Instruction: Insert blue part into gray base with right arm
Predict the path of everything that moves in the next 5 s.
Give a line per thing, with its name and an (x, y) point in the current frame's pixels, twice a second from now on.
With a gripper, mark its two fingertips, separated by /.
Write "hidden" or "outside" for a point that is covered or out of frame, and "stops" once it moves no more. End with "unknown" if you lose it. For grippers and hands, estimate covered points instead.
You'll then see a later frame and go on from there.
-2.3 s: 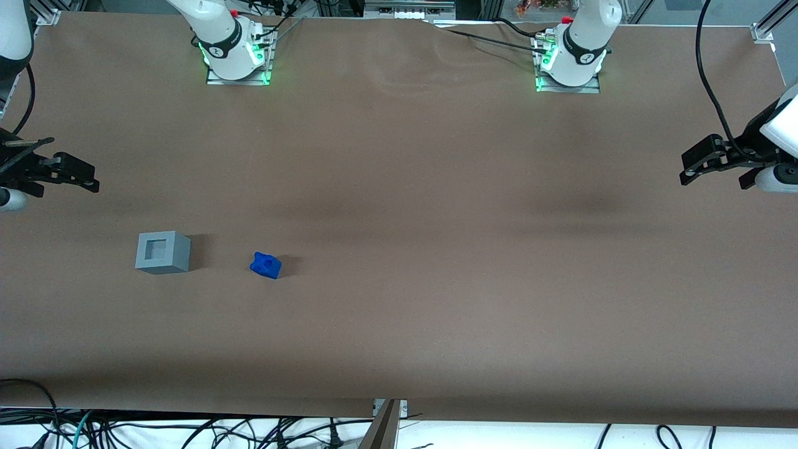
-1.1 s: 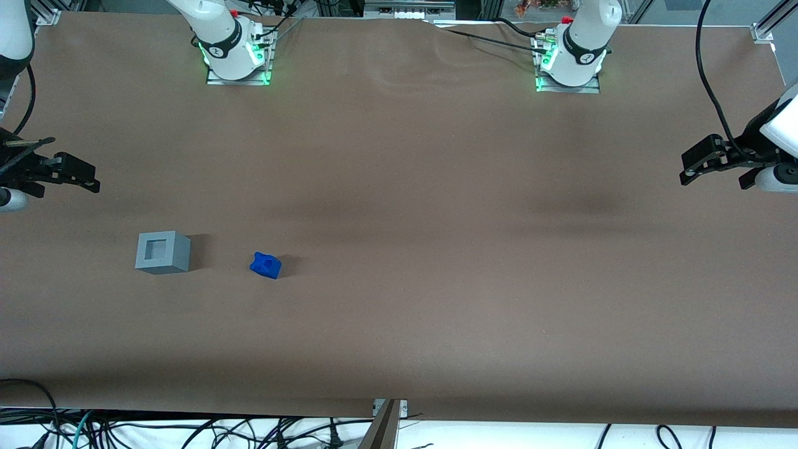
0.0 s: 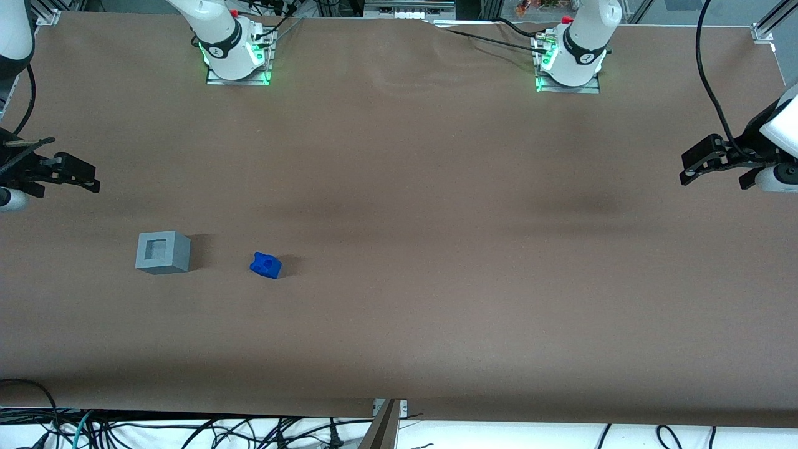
blue part: (266, 266) (266, 266) (266, 266) (266, 266) (266, 266) (266, 266) (266, 266) (266, 266) (262, 267) (213, 256) (156, 244)
gripper: (45, 193)/(95, 188) (45, 193)/(95, 188) (48, 195)/(98, 190) (84, 226)/(129, 221) (180, 246)/(220, 248) (221, 260)/(257, 267) (242, 264)/(275, 272) (247, 264)/(276, 272) (253, 267)/(271, 271) (186, 258)/(206, 259) (123, 246)/(144, 245)

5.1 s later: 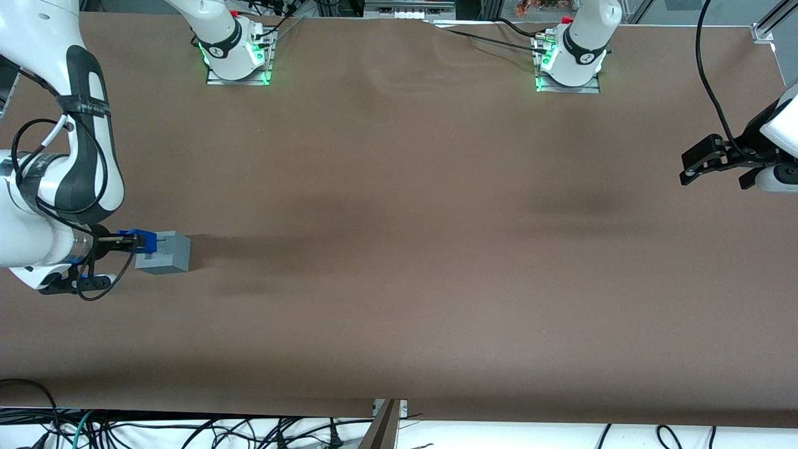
gripper: (122, 245)/(143, 244) (129, 250)/(149, 248) (128, 253)/(148, 251) (128, 253)/(148, 251) (128, 253)/(149, 251) (130, 252)/(150, 250) (138, 251)/(157, 249) (139, 251)/(158, 249) (135, 254)/(170, 250) (110, 257)/(149, 253) (79, 252)/(125, 245)

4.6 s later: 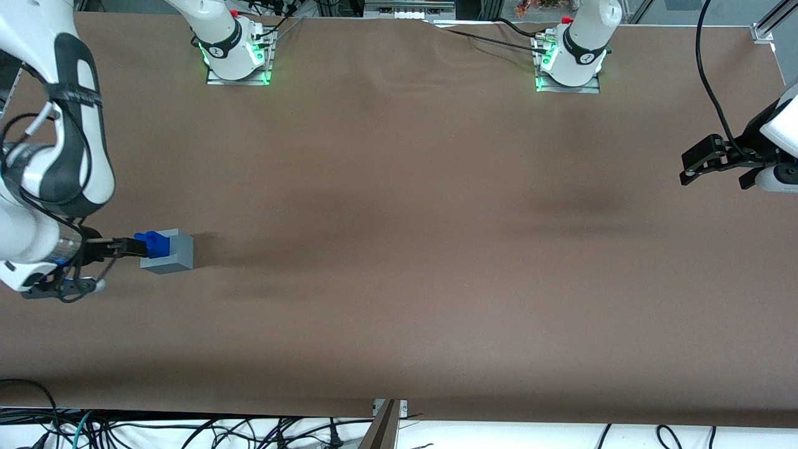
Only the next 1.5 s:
gripper: (104, 257)/(144, 253) (79, 249)/(125, 242) (39, 244)/(95, 235) (28, 220)/(83, 213)

